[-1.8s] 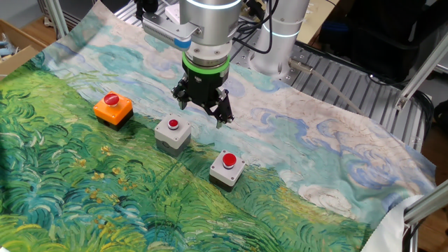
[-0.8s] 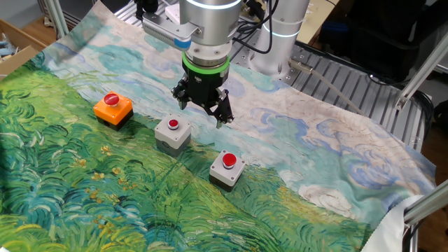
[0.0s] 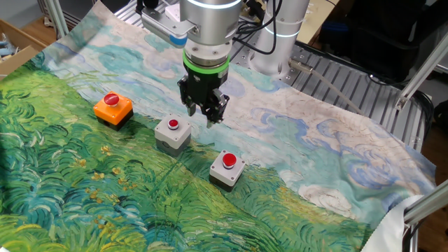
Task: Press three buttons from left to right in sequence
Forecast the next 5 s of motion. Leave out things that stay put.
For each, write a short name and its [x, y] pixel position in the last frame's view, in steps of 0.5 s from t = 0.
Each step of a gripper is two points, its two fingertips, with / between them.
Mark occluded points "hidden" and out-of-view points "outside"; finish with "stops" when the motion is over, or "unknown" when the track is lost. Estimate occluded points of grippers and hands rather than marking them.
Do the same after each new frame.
gripper: [211, 125]/[192, 112] [204, 121]/[199, 118] stops

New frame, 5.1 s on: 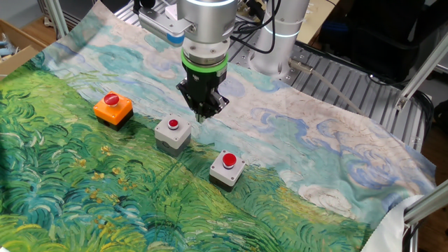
gripper: [201, 119]/[201, 119] [202, 119]/[202, 119] [201, 119]/[201, 119] [201, 119]/[201, 119] [199, 110]/[199, 110] [185, 104]/[185, 104] [175, 99]/[175, 99] [169, 96]/[169, 96] stops

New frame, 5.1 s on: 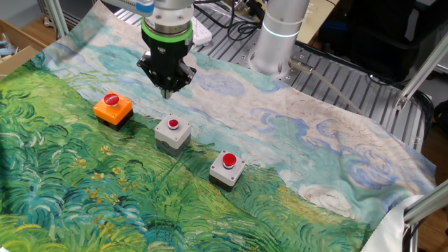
gripper: [166, 95]/[166, 95] [166, 95]/[166, 95] [165, 96]/[165, 96] [165, 96]/[165, 96] [166, 96]/[166, 96] [166, 95]/[166, 95] [163, 94]/[163, 94] [140, 88]/[140, 88] [124, 81]/[124, 81] stops

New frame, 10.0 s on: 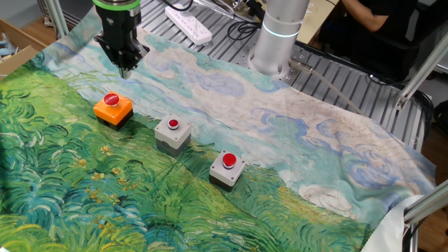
gripper: [125, 76]/[125, 76] [112, 72]/[112, 72] [105, 69]/[105, 69] [106, 68]/[106, 68] [105, 68]/[105, 68] [107, 66]/[107, 66] [115, 60]/[115, 60] stops

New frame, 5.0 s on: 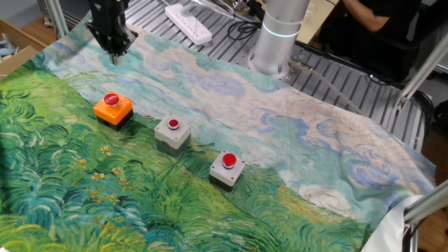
gripper: [116, 62]/[116, 62] [116, 63]/[116, 63] [116, 62]/[116, 62] [117, 62]/[117, 62] [116, 63]/[116, 63] [116, 62]/[116, 62] [116, 62]/[116, 62] [117, 61]/[117, 61] [116, 59]/[116, 59] [106, 54]/[106, 54] [103, 54]/[103, 54]

